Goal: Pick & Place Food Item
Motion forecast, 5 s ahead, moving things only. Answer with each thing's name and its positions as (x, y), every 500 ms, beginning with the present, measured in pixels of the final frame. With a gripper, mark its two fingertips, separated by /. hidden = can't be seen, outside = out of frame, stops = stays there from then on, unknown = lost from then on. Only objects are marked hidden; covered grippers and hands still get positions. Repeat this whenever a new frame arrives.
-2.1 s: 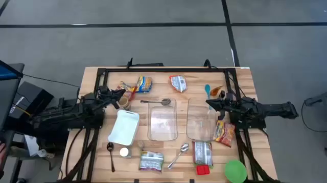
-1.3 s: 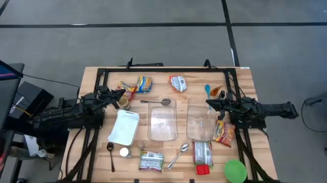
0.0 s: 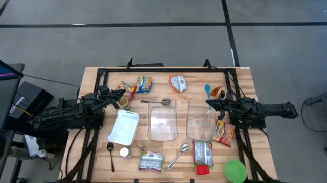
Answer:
robot's left gripper: (126, 90)/(126, 90) (126, 90)/(126, 90) (126, 90)/(126, 90) (126, 90)/(126, 90) (126, 90)/(126, 90) (122, 85)/(122, 85) (102, 76)/(102, 76) (107, 77)/(107, 77) (114, 77)/(114, 77) (118, 78)/(118, 78) (118, 78)/(118, 78)
robot's right gripper: (206, 101)/(206, 101) (206, 101)/(206, 101) (206, 101)/(206, 101) (206, 101)/(206, 101) (206, 101)/(206, 101) (209, 97)/(209, 97) (233, 78)/(233, 78) (241, 67)/(241, 67) (240, 62)/(240, 62) (229, 67)/(229, 67) (227, 78)/(227, 78)

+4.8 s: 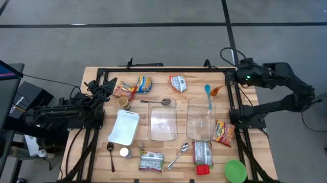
robot's right gripper: (229, 75)/(229, 75) (226, 81)/(226, 81) (222, 84)/(222, 84) (218, 83)/(222, 84) (216, 83)/(219, 84) (216, 88)/(219, 91) (214, 87)/(218, 89) (213, 89)/(216, 92) (215, 89)/(216, 90) (216, 88)/(216, 88) (220, 83)/(220, 83)

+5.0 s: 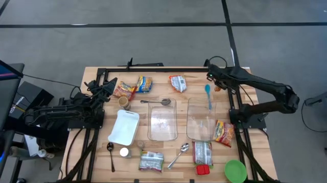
small amber sauce bottle: (220, 86) (225, 82) (226, 79) (218, 83) (213, 94) (210, 104) (208, 110) (207, 113) stops
robot's right gripper: (220, 83)/(220, 83) (225, 79)/(225, 79) (225, 77)/(225, 77) (219, 83)/(219, 83) (216, 94)/(216, 94) (211, 104)/(211, 104) (210, 109)/(210, 109) (208, 111)/(208, 111) (208, 111)/(209, 111) (208, 110)/(212, 110) (206, 103)/(209, 102)

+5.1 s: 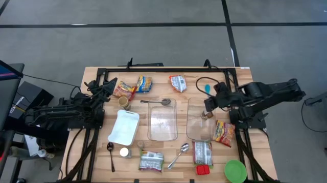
robot's left gripper: (118, 78)/(118, 78) (118, 78)/(118, 78) (113, 77)/(113, 77) (101, 73)/(101, 73) (102, 66)/(102, 66) (141, 77)/(141, 77) (127, 82)/(127, 82) (119, 79)/(120, 79) (115, 81)/(119, 83) (114, 83)/(117, 85) (112, 91)/(115, 94)

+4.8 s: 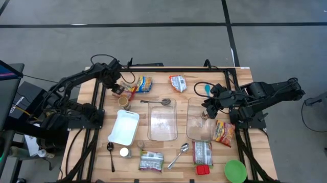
robot's left gripper: (112, 89)/(116, 91) (113, 91)/(116, 93) (113, 91)/(117, 93) (113, 91)/(117, 93) (114, 91)/(117, 93) (115, 89)/(119, 91) (115, 89)/(118, 90) (118, 84)/(121, 85) (118, 86)/(121, 86) (116, 89)/(119, 91) (115, 87)/(118, 90)

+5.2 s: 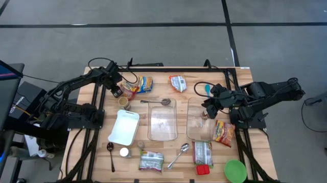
robot's left gripper: (115, 87)/(117, 90) (113, 88)/(116, 92) (114, 88)/(117, 93) (115, 89)/(116, 92) (117, 89)/(117, 89) (116, 83)/(116, 83) (116, 80)/(116, 80) (117, 86)/(117, 86) (119, 86)/(119, 86) (120, 78)/(120, 78) (119, 80)/(119, 80)

